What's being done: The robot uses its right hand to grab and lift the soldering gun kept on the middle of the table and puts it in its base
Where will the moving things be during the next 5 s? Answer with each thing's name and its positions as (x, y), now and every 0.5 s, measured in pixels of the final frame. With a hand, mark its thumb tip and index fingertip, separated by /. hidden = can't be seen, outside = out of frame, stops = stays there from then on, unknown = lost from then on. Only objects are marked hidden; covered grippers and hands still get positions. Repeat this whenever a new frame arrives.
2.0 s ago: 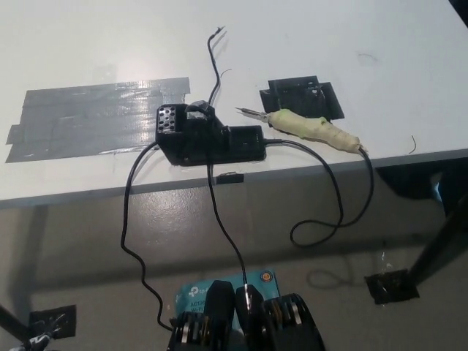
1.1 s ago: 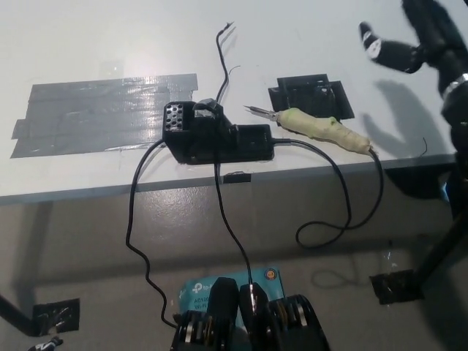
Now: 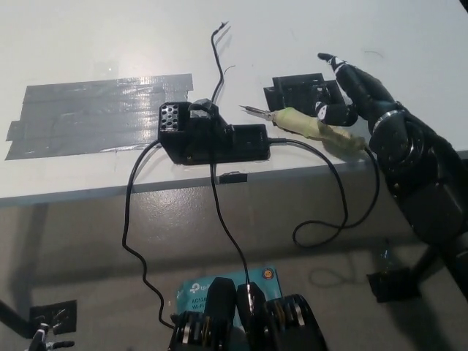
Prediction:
soldering iron with yellow-wrapped handle: (312, 127) (313, 127) (313, 127) (311, 126) (308, 126) (306, 126) (303, 126) (303, 123) (315, 121) (327, 108) (329, 76)
right robot hand: (320, 105)/(319, 56) (323, 124)/(325, 80) (323, 144)/(329, 107) (338, 144)/(341, 111) (324, 146)/(324, 107) (322, 147)/(320, 114) (321, 146)/(315, 116) (317, 141)/(310, 112) (328, 138)/(322, 111) (344, 126)/(335, 98) (347, 94)/(334, 65)
left robot hand: (45, 325)/(74, 344) (52, 322)/(79, 341) (59, 318)/(84, 336) (66, 311)/(90, 332) (74, 300)/(94, 324) (83, 289)/(103, 315) (99, 281)/(120, 311) (111, 279)/(131, 312) (117, 279)/(136, 312) (117, 280)/(134, 315) (113, 284)/(129, 320)

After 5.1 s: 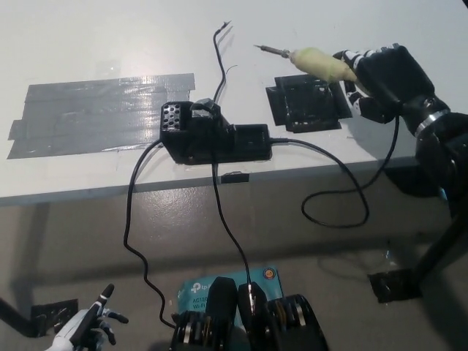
soldering iron with yellow-wrapped handle: (329, 68) (303, 91) (283, 96) (285, 86) (283, 95) (288, 101) (280, 105) (266, 99) (266, 103) (259, 102) (250, 101)
right robot hand: (348, 85)/(334, 56) (338, 110)/(306, 77) (321, 113)/(291, 81) (321, 102)/(287, 73) (320, 109)/(283, 80) (322, 115)/(289, 86) (315, 120)/(281, 92) (304, 112)/(269, 87) (301, 115)/(266, 90) (292, 113)/(259, 91) (283, 111)/(249, 90)
left robot hand: (112, 285)/(128, 322) (110, 285)/(126, 321) (110, 286)/(127, 320) (111, 285)/(127, 321) (113, 284)/(129, 320) (113, 284)/(130, 319) (113, 282)/(130, 317) (114, 280)/(130, 314) (116, 278)/(131, 314) (118, 277)/(133, 310) (120, 276)/(136, 309)

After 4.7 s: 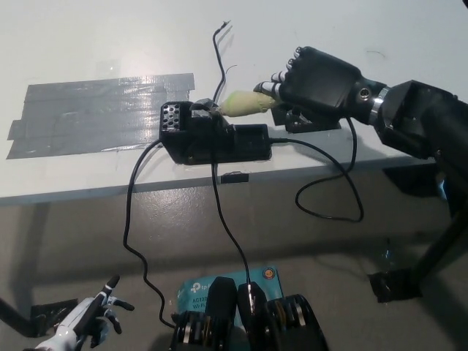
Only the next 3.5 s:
soldering iron with yellow-wrapped handle: (255, 101) (247, 100) (239, 100) (237, 99) (242, 98) (244, 97) stops
right robot hand: (288, 111)/(254, 90) (279, 110)/(246, 90) (271, 109)/(238, 89) (271, 112)/(230, 84) (268, 128)/(217, 84) (246, 145)/(196, 93) (258, 142)/(210, 84) outside
left robot hand: (118, 276)/(134, 309) (121, 276)/(137, 309) (124, 275)/(140, 309) (127, 274)/(142, 309) (127, 275)/(142, 311) (125, 279)/(140, 317) (122, 288)/(137, 327) (119, 298)/(134, 337)

